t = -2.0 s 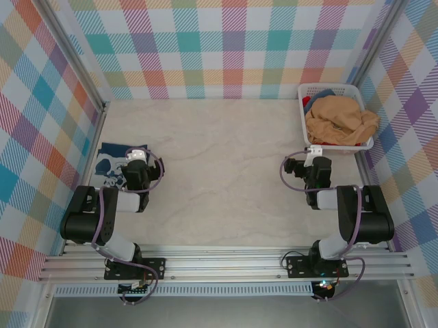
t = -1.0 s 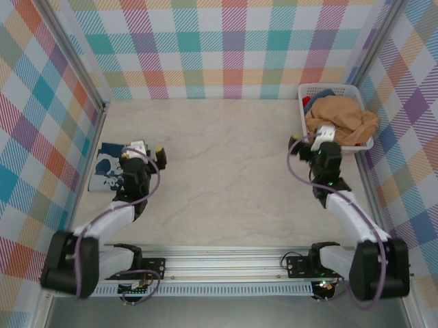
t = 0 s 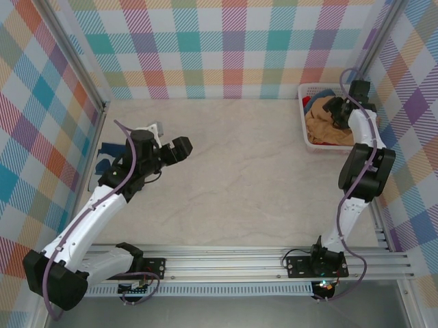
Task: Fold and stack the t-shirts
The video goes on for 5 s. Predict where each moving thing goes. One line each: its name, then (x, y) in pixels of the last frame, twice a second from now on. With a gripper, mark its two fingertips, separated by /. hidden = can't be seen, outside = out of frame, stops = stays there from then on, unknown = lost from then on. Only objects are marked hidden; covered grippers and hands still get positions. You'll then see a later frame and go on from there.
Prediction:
orange t-shirt with cartoon print: (340, 121) (339, 120) (279, 89) (263, 152) (270, 159) (270, 159) (269, 159) (267, 158) (268, 157) (260, 162) (244, 169)
robot's left gripper: (170, 150)/(189, 143) (169, 155)/(186, 148) (161, 151)/(179, 142) (159, 157)/(174, 149) (214, 184)/(230, 185) (271, 178)/(289, 184) (237, 166)/(256, 167) (224, 174)/(242, 175) (244, 171)/(265, 178) (229, 175)/(251, 179) (187, 189)/(204, 188)
robot's right gripper: (329, 109)/(338, 120) (333, 113)/(333, 113) (301, 52)/(301, 52) (265, 120)/(268, 122) (283, 148)/(294, 154) (312, 169)/(319, 178) (298, 178)/(304, 185) (295, 163)/(295, 163) (296, 131)/(296, 131) (250, 146)/(250, 146) (186, 169)/(191, 169)

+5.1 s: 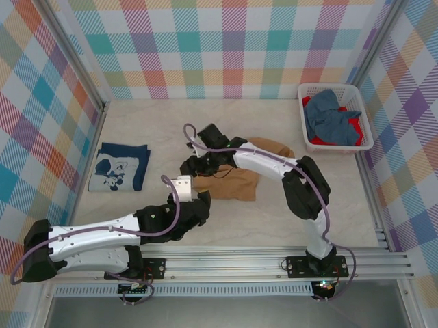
orange t-shirt with cartoon print: (241, 170) (238, 168) (238, 167) (236, 163) (235, 160) (211, 166) (217, 161) (212, 146) (226, 168) (225, 156) (225, 156)
robot's left gripper: (185, 191)/(204, 191) (227, 195)/(250, 197) (239, 195)/(247, 196) (218, 177)/(218, 177) (181, 143)/(181, 143) (127, 96)/(127, 96) (155, 86)/(155, 86) (117, 105)/(117, 105) (163, 86)/(163, 86) (164, 90)/(180, 85) (154, 167)/(164, 162)
robot's right gripper: (183, 175)/(191, 174) (271, 145)/(281, 151) (279, 161)/(289, 167) (284, 163)/(284, 163) (297, 138)/(297, 138) (306, 118)/(306, 118) (293, 110)/(293, 110) (307, 132)/(307, 132) (286, 118)/(286, 118) (276, 121)/(286, 126) (289, 177)/(298, 182)

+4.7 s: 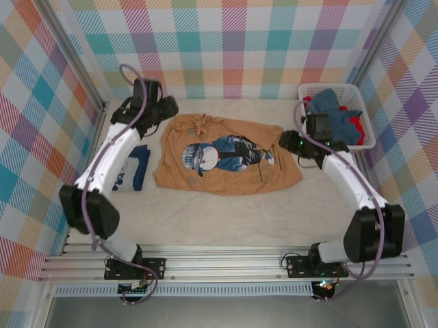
orange t-shirt with cartoon print: (225, 156) (225, 156) (225, 156) (224, 156) (223, 161) (223, 167) stops
robot's left gripper: (158, 111)/(171, 105) (153, 182)/(164, 177) (153, 181)/(162, 177) (156, 179)/(156, 179) (146, 170)/(147, 170) (150, 181)/(150, 181) (150, 181)/(150, 181) (150, 181)/(151, 181) (151, 181)/(151, 181) (151, 181)/(151, 181) (154, 182)/(154, 182)
robot's right gripper: (282, 140)/(292, 144) (293, 179)/(302, 185) (296, 182)/(300, 185) (301, 175)/(301, 175) (303, 183)/(303, 183) (296, 187)/(299, 189) (300, 190)/(303, 193) (294, 189)/(299, 193) (293, 186)/(297, 190) (293, 185)/(294, 186) (302, 180)/(302, 180)

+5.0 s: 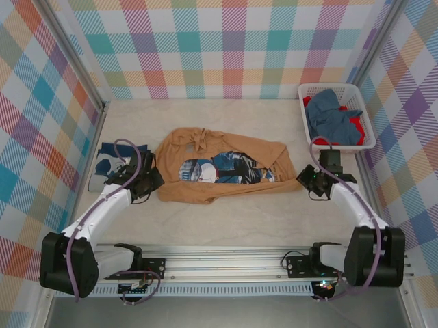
robot's left gripper: (155, 182)/(155, 181) (172, 200)/(175, 198) (154, 199)/(168, 193) (153, 190)/(171, 178) (167, 182)/(167, 182) (160, 142)/(161, 141) (159, 149)/(172, 144) (154, 174)/(158, 172) (165, 175)/(171, 172) (170, 172)/(175, 170) (172, 171)/(172, 171)
robot's right gripper: (302, 179)/(302, 179) (311, 186)/(311, 186) (310, 183)/(310, 183) (308, 183)/(308, 183) (308, 182)/(308, 182) (308, 177)/(308, 177) (305, 172)/(305, 172) stops

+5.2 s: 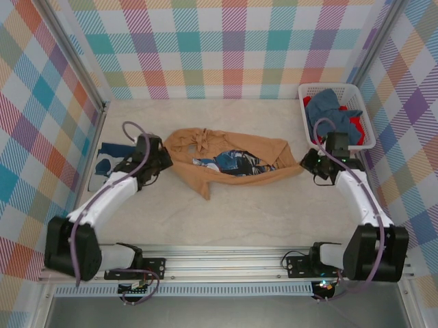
orange t-shirt with cartoon print: (229, 159) (224, 143) (215, 168) (215, 110) (216, 106) (217, 154) (216, 160) (216, 162) (219, 164) stops
robot's left gripper: (164, 158)/(164, 158) (129, 121)/(129, 121) (129, 84)/(130, 84) (130, 40)/(131, 40) (141, 101)/(141, 101) (164, 190)/(164, 190) (152, 193)/(152, 193) (153, 204)/(156, 201) (156, 204)/(157, 203) (150, 203)/(160, 196) (167, 229)/(176, 225)
robot's right gripper: (305, 162)/(305, 162) (328, 117)/(328, 117) (330, 99)/(330, 99) (319, 60)/(319, 60) (309, 97)/(309, 97) (291, 176)/(291, 176) (296, 184)/(296, 184) (298, 188)/(298, 188) (304, 194)/(304, 194) (304, 196)/(305, 197) (302, 195)/(308, 199)

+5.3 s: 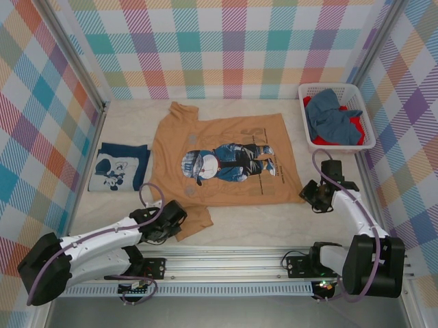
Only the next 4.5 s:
robot's left gripper: (168, 230)/(173, 227) (174, 228)/(178, 227) (186, 221)/(186, 221) (184, 219)/(184, 219) (181, 208)/(181, 208) (174, 191)/(174, 191) (172, 184)/(172, 184) (172, 170)/(172, 170) (171, 163)/(171, 163) (172, 163)/(172, 163)
robot's right gripper: (304, 196)/(309, 200) (303, 198)/(308, 203) (302, 198)/(306, 202) (301, 200)/(304, 203) (306, 195)/(306, 195) (310, 187)/(310, 187) (305, 185)/(305, 185) (302, 169)/(302, 169) (297, 164)/(297, 164) (295, 166)/(295, 166)

